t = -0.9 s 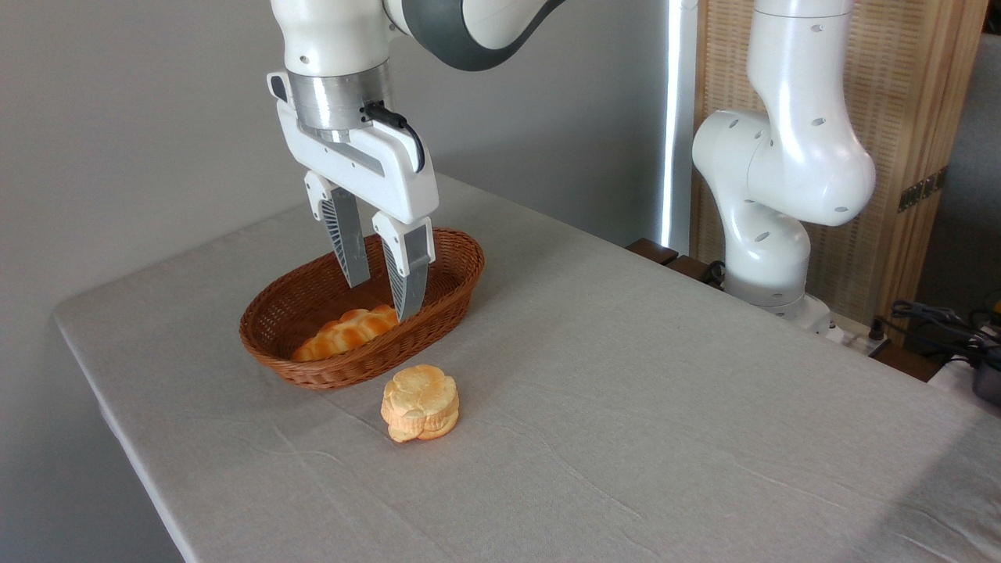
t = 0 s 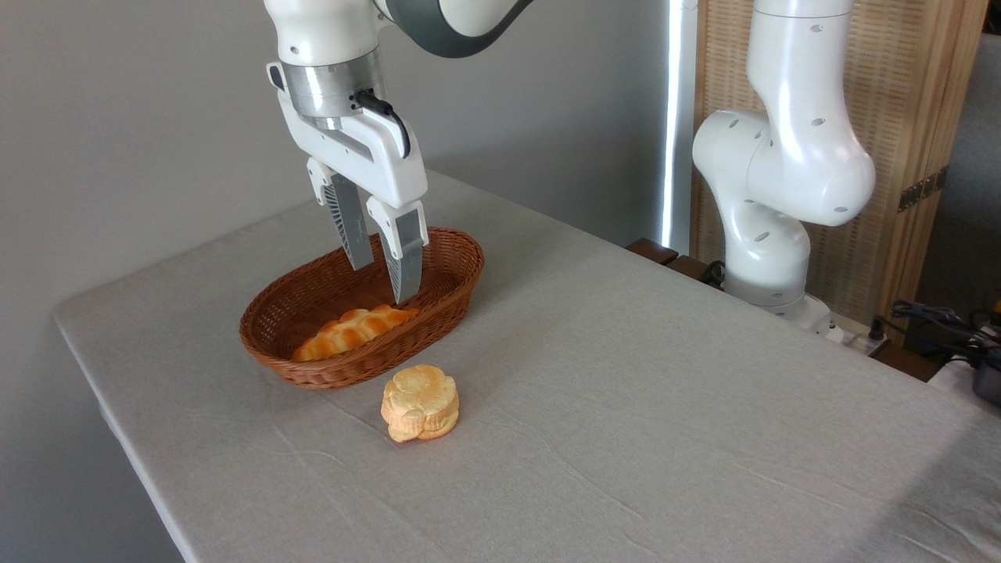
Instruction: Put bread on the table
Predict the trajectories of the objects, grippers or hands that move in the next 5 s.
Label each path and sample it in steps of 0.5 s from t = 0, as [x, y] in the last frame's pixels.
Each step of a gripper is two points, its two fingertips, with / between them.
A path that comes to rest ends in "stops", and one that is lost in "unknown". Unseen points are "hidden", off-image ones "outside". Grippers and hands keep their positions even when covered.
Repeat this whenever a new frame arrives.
robot gripper: [361, 267]/[405, 302] [361, 264]/[404, 297] [361, 267]/[405, 302] [369, 281]/[418, 314] [360, 282]/[408, 315] [327, 281]/[370, 314] [334, 294]/[368, 325] [339, 307]/[374, 338] [341, 316]/[375, 347] [341, 316]/[374, 346] [342, 317]/[369, 340]

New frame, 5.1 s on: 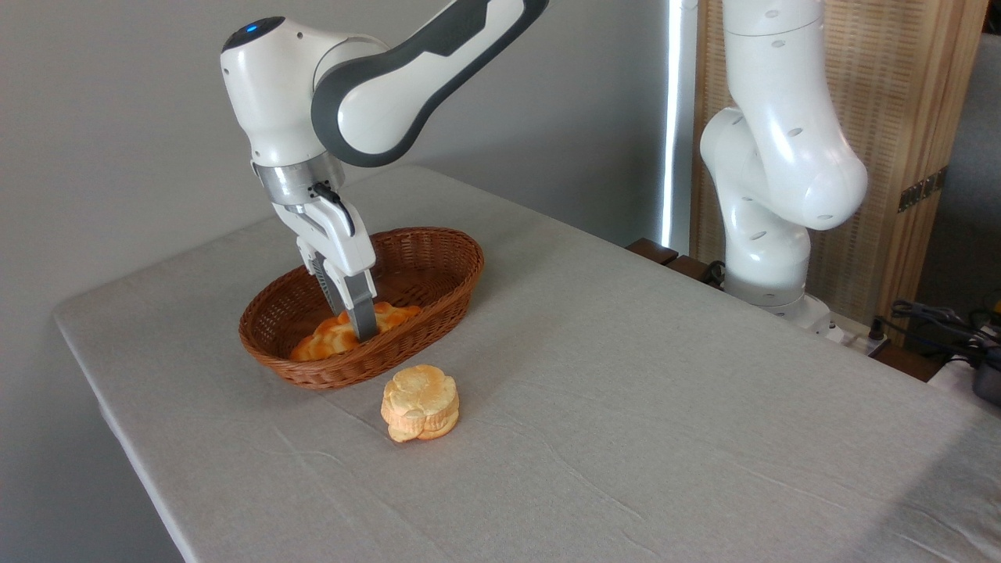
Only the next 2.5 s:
braided bread loaf: [353, 333] [364, 308] [375, 283] [450, 343] [459, 365] [463, 368]
robot gripper: [343, 317]/[368, 339] [353, 289]/[379, 310] [363, 261]/[391, 281] [426, 318]/[469, 341] [432, 337]/[483, 361] [416, 335]/[471, 360]

